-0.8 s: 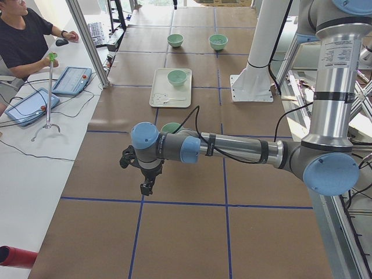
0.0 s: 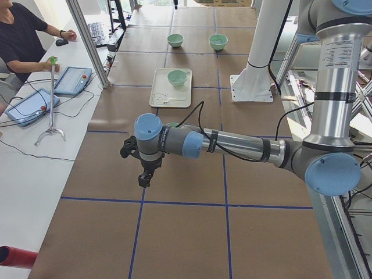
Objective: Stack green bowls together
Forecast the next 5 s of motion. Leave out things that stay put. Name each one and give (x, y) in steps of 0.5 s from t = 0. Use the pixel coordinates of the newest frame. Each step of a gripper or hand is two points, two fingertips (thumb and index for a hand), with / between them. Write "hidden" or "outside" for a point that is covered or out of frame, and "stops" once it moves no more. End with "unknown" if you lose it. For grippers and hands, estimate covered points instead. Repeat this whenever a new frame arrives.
green bowl: (172, 133) hidden hidden (172, 133) (172, 133) (172, 133) (168, 118) (164, 101) (165, 90) (169, 83) (173, 75)
left gripper: (142, 187)/(146, 185) (151, 175)/(154, 174) (158, 163)/(161, 162) (161, 153)/(164, 152) (164, 150)/(166, 149) (167, 147)/(169, 145) (164, 130)/(166, 128) (161, 111)/(162, 109) (163, 99)/(164, 97) (168, 91)/(169, 89) (173, 83)/(173, 81)
right gripper: (175, 9)/(176, 9) (176, 11)/(177, 10) (176, 12)/(177, 12) (177, 15)/(178, 14) (177, 17)/(178, 16) (178, 18)/(179, 18) (177, 25)/(178, 24) (176, 31)/(177, 30) (175, 33)/(176, 32) stops
hand on the left: (55, 63)/(59, 66) (48, 51)/(52, 57) (48, 42)/(53, 47) (60, 38)/(66, 41) (61, 37)/(67, 41) (61, 37)/(67, 41) (61, 37)/(66, 40) (61, 37)/(66, 40) (60, 38)/(66, 41) (60, 40)/(65, 43) (60, 41)/(65, 44)

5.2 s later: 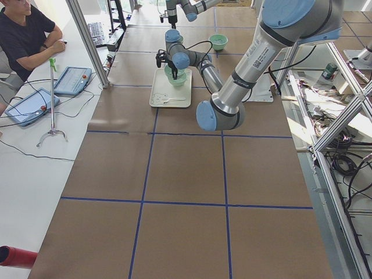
green bowl: (175, 40) (173, 40) (170, 40) (166, 40) hidden hidden hidden hidden hidden (177, 73) (177, 73)
left gripper: (175, 79)/(176, 77) (175, 79)/(176, 77) (174, 79)/(175, 78) (170, 82)/(171, 80) (160, 86)/(162, 84) (158, 87)/(160, 85) (157, 87)/(159, 86) (154, 93)/(155, 92) (144, 116)/(146, 115) (137, 138)/(141, 137) (143, 158)/(147, 157)
right gripper: (174, 34)/(175, 33) (173, 33)/(174, 32) (170, 33)/(171, 31) (168, 35)/(169, 34) (173, 49)/(174, 47) (175, 54)/(177, 53) (177, 60)/(179, 59) (178, 62)/(179, 60) (171, 46)/(173, 45) (167, 32)/(169, 31) (170, 24)/(172, 23)

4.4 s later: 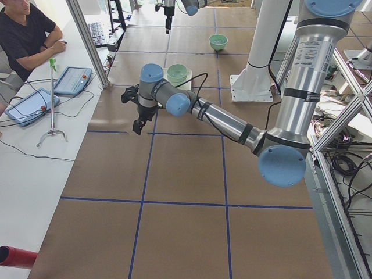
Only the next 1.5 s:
left gripper: (136, 134)/(139, 133) (142, 153)/(146, 152) (148, 172)/(152, 171) (154, 192)/(158, 190)
right gripper: (167, 34)/(169, 33) (169, 26)/(171, 25) (172, 18)/(173, 17) (175, 10)/(176, 10)

